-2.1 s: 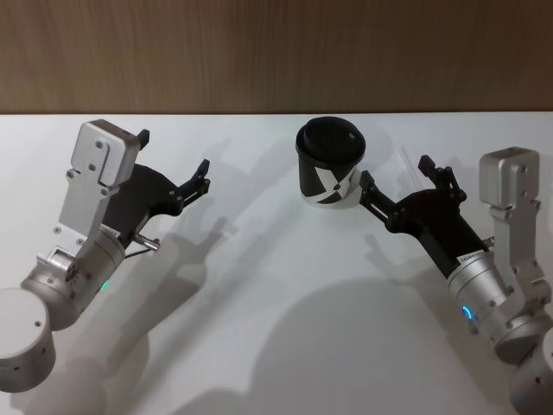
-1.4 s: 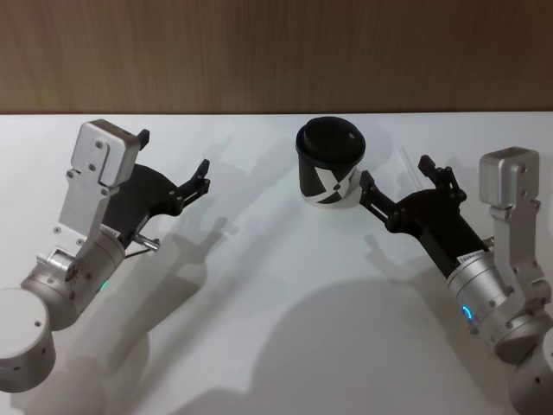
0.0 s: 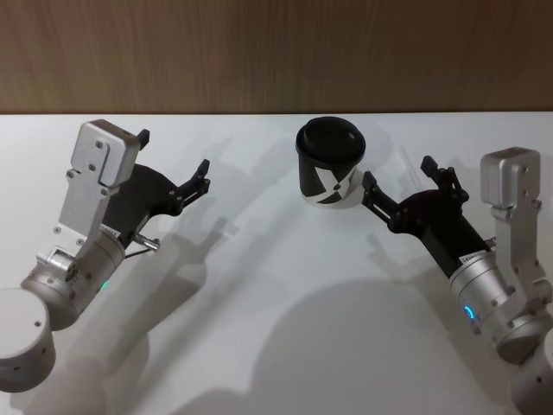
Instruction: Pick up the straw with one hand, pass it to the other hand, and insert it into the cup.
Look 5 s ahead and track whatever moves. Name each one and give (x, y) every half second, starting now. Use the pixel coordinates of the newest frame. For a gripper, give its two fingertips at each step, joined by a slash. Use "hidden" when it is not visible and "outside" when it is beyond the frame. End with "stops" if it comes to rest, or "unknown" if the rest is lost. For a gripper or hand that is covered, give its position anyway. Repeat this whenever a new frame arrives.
robot's right gripper: (369, 176)/(427, 160) (390, 186)/(448, 171) (398, 191)/(455, 176) (405, 199)/(460, 184) (405, 211)/(459, 195) (408, 218)/(461, 203) (410, 221)/(462, 207) (412, 223)/(464, 210) (413, 226)/(465, 214) stops

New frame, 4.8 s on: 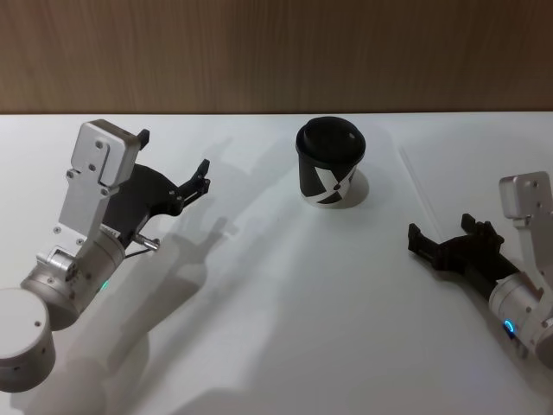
white straw: (425, 198) (425, 198) (425, 198) (422, 196) (427, 189) (433, 163) (421, 131) (391, 109) (353, 102) (331, 100) (323, 99)
robot's right gripper: (414, 229)/(465, 218) (418, 228)/(462, 218) (431, 226)/(450, 221) (441, 226)/(444, 225) (446, 222)/(448, 222) (456, 195)/(457, 194) (449, 167)/(451, 165) (425, 147)/(427, 145) (391, 139)/(393, 137) (370, 137)/(372, 136) (364, 137)/(366, 135)

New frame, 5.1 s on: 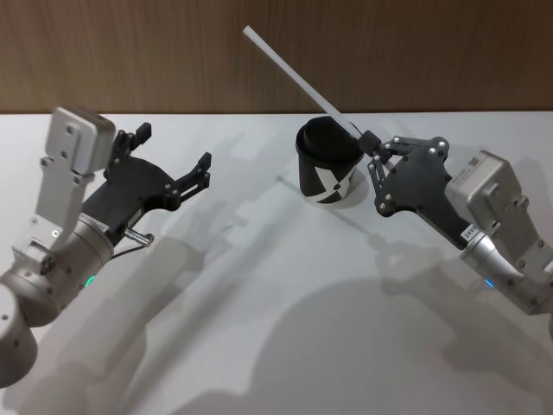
robot's left gripper: (149, 126)/(206, 156) (154, 111)/(210, 136) (183, 95)/(232, 110) (236, 73)/(276, 74) (259, 70)/(295, 60) (276, 67)/(309, 51) (283, 66)/(314, 46) (288, 72)/(318, 50) (296, 69)/(313, 56) (300, 67)/(303, 64) (300, 67)/(301, 66)

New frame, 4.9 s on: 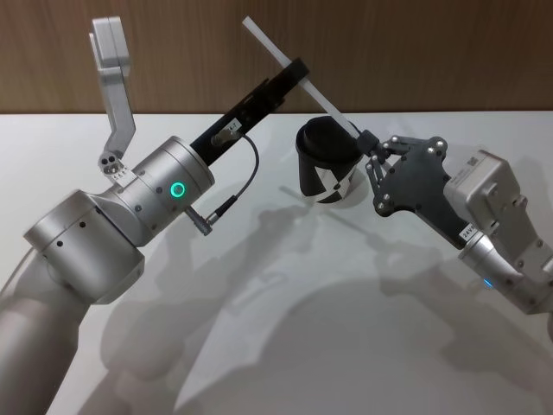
white straw: (318, 96) (318, 96) (305, 84) (299, 67) (310, 59) (317, 52) (322, 51) (326, 53) (329, 56) (333, 59) (336, 64)
robot's left gripper: (300, 67)/(301, 66) (300, 67)/(301, 66) (290, 59)/(292, 59) (290, 36)/(293, 37) (306, 28)/(309, 29) (314, 24)/(317, 25) (321, 26)/(324, 27) (325, 28)/(327, 29) (331, 30)/(334, 32) (334, 36)/(336, 37) (338, 41)/(341, 43)
robot's right gripper: (362, 137)/(364, 134) (348, 144)/(370, 121) (337, 157)/(383, 108) stops

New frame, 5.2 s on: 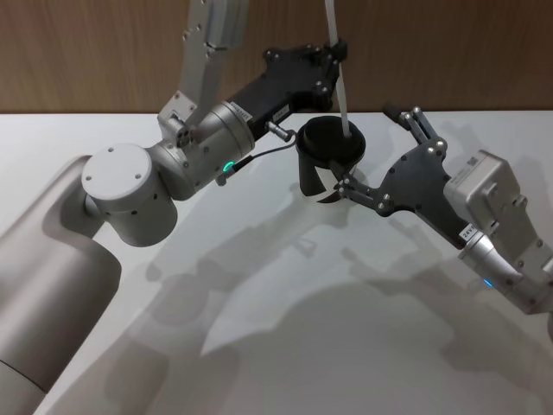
white straw: (338, 67) (345, 119) (353, 132) stops
robot's left gripper: (340, 43)/(342, 45) (335, 37)/(357, 50) (325, 30)/(370, 58) (320, 30)/(372, 61) (304, 36)/(355, 67) (288, 45)/(338, 75) (294, 46)/(343, 76) (300, 46)/(346, 76) stops
robot's right gripper: (334, 161)/(386, 106) (334, 161)/(386, 106) (334, 161)/(386, 106) (334, 161)/(386, 106) (346, 128)/(404, 74) (369, 85)/(438, 33) (373, 73)/(445, 23) (373, 43)/(449, 1) (374, 16)/outside (374, 8)/outside (374, 6)/outside

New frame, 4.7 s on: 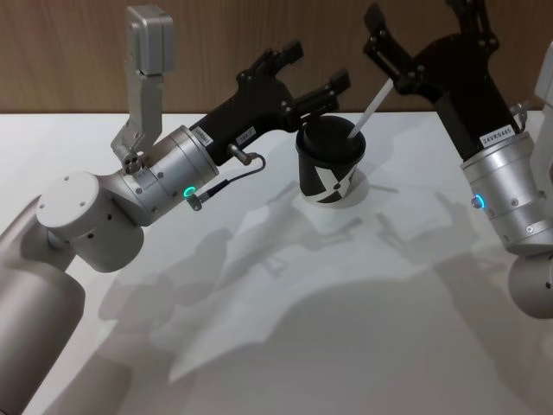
robot's right gripper: (374, 7)/outside (374, 6)/outside (374, 5)/outside (374, 5)/outside (374, 5)/outside outside outside outside outside outside (358, 21)/outside

